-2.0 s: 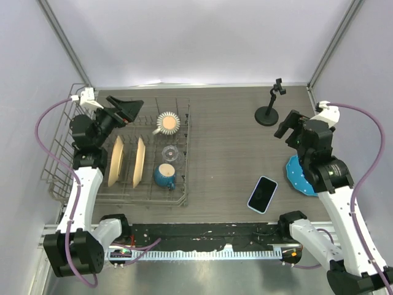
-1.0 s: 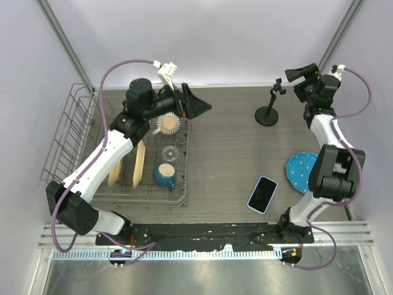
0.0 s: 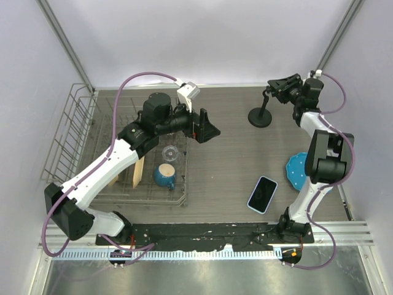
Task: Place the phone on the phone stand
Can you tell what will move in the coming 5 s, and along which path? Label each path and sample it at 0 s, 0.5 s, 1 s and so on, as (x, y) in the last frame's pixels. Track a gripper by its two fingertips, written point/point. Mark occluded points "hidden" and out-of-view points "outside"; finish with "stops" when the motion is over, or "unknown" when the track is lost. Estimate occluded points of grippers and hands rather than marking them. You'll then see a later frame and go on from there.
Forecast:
black phone stand: (263, 106) (237, 131) (233, 134) (230, 138) (230, 139) (230, 139) (229, 138) (226, 136) (221, 142) stops
phone in light blue case: (262, 195) (262, 195) (262, 195) (262, 195) (262, 195) (262, 195) (262, 195) (262, 195) (262, 195) (262, 195) (260, 187)
robot's left gripper: (205, 121)/(220, 132) (204, 120)/(220, 130) (203, 120)/(220, 129) (205, 122)/(221, 130) (208, 132)/(224, 139) (222, 127)/(238, 135) (230, 131)/(233, 134) (220, 132)/(225, 135) (219, 133)/(224, 136) (216, 126)/(232, 134) (217, 123)/(234, 135)
robot's right gripper: (268, 82)/(270, 88) (248, 106)/(250, 114) (238, 113)/(241, 121) (235, 106)/(243, 121) (269, 99)/(276, 111) (272, 95)/(281, 106) (267, 91)/(278, 101) (264, 124)/(279, 134) (262, 176)/(277, 188) (256, 186)/(275, 196) (254, 187)/(271, 196)

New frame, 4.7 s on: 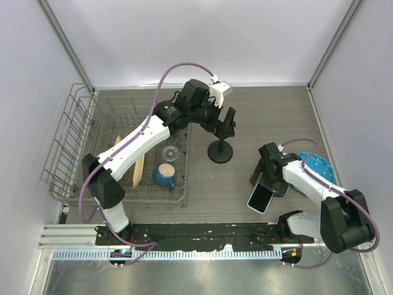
phone in light blue case: (262, 195) (258, 180) (254, 162) (254, 153) (254, 145) (254, 138) (254, 136) (260, 138) (261, 142) (252, 147) (240, 159)
robot's left gripper: (217, 122)/(234, 133) (215, 124)/(232, 136) (216, 120)/(232, 134) (241, 147)/(249, 169) (242, 152)/(244, 155) (239, 152)/(240, 154) (244, 152)/(245, 154) (249, 154)/(249, 156) (250, 158)/(250, 159) (244, 142)/(246, 157) (247, 141)/(246, 145)
robot's right gripper: (255, 186)/(274, 195) (253, 186)/(270, 195) (249, 154)/(264, 162) (256, 129)/(270, 134) (248, 133)/(259, 137) (246, 135)/(261, 138) (240, 150)/(248, 146) (246, 149)/(251, 145) (249, 147)/(253, 144) (244, 154)/(246, 153) (235, 167)/(236, 165)

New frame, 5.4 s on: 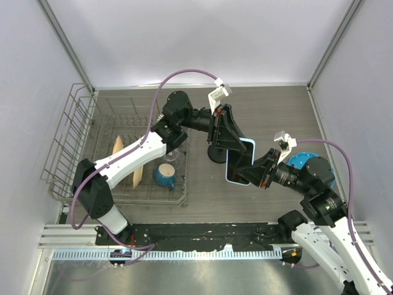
phone in light blue case: (240, 162) (240, 161) (240, 160) (240, 160) (229, 145) (212, 130) (203, 131) (197, 138) (194, 143) stops
robot's left gripper: (248, 145)/(246, 149) (250, 154)/(248, 158) (250, 154)/(248, 157) (250, 153)/(249, 156) (240, 138)/(241, 140) (209, 115)/(212, 117) (206, 123)/(208, 125) (198, 132)/(200, 134) stops
robot's right gripper: (236, 168)/(237, 166) (236, 168)/(237, 166) (236, 168)/(237, 166) (235, 168)/(236, 166) (234, 163)/(246, 155) (244, 137)/(261, 136) (248, 118)/(267, 117) (245, 121)/(259, 120) (235, 122)/(243, 120) (234, 124)/(239, 122) (233, 125)/(236, 123)

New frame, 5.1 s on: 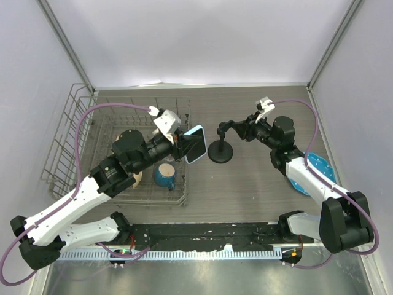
phone in light blue case: (195, 144) (197, 145) (200, 143) (202, 140) (204, 139) (204, 142) (205, 146) (209, 145) (217, 139) (227, 132) (230, 130)
robot's left gripper: (198, 133)/(201, 136) (200, 134)/(203, 137) (212, 125)/(215, 127) (207, 126)/(210, 128) (207, 128)/(210, 130) (208, 132)/(211, 134) (209, 135)/(211, 137) (210, 136)/(212, 138) (218, 131)/(220, 134) (239, 121)/(239, 124) (237, 121)/(236, 124)
robot's right gripper: (233, 125)/(236, 123) (232, 124)/(233, 123) (232, 124)/(234, 123) (231, 125)/(234, 123) (230, 125)/(234, 123) (230, 125)/(233, 123) (229, 125)/(232, 123) (229, 124)/(232, 122) (229, 123)/(230, 123) (224, 124)/(225, 124) (224, 125)/(225, 124)

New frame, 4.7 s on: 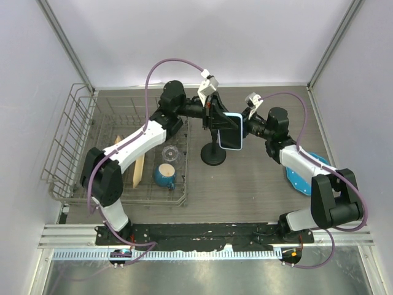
black phone stand: (215, 144) (215, 144) (215, 144) (214, 143) (218, 144) (221, 144) (219, 141) (215, 136) (219, 137) (222, 141) (220, 148)
phone in light blue case: (230, 131) (230, 129) (228, 127) (224, 129) (225, 130) (227, 128) (223, 125) (218, 120) (220, 131) (222, 135) (220, 134)
robot's left gripper: (238, 123)/(237, 125) (237, 122)/(237, 124) (233, 118)/(233, 121) (231, 119)/(231, 121) (224, 116)/(226, 118) (230, 118)/(233, 120) (228, 122)/(230, 123) (221, 110)/(223, 112) (227, 124)/(228, 126) (231, 131)/(231, 133) (226, 121)/(229, 133)
robot's right gripper: (224, 125)/(224, 124) (224, 125)/(224, 124) (224, 125)/(225, 124) (228, 124)/(228, 123) (232, 127)/(233, 127) (237, 130)/(238, 130) (232, 136)/(244, 133) (236, 124)/(249, 118) (236, 130)/(245, 124) (226, 138)/(230, 132) (225, 134)/(226, 133)

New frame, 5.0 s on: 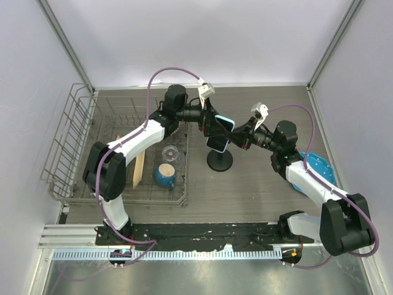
black phone stand: (220, 148) (223, 145) (225, 144) stops
phone in light blue case: (220, 134) (225, 130) (227, 129) (229, 129) stops
robot's left gripper: (224, 121)/(229, 133) (209, 123)/(216, 130) (213, 132)/(217, 138) (219, 139)/(220, 141) (219, 139)/(221, 142) (199, 124)/(210, 130) (188, 121)/(208, 127) (214, 117)/(235, 130) (224, 118)/(244, 133) (222, 116)/(243, 130) (225, 117)/(243, 128)
robot's right gripper: (225, 134)/(226, 133) (230, 129)/(231, 128) (232, 130)/(233, 128) (232, 130)/(233, 128) (233, 130)/(234, 128) (233, 129)/(235, 127) (237, 127)/(249, 120) (254, 122)/(269, 118) (260, 121)/(278, 121) (263, 121)/(281, 122) (263, 122)/(281, 123)

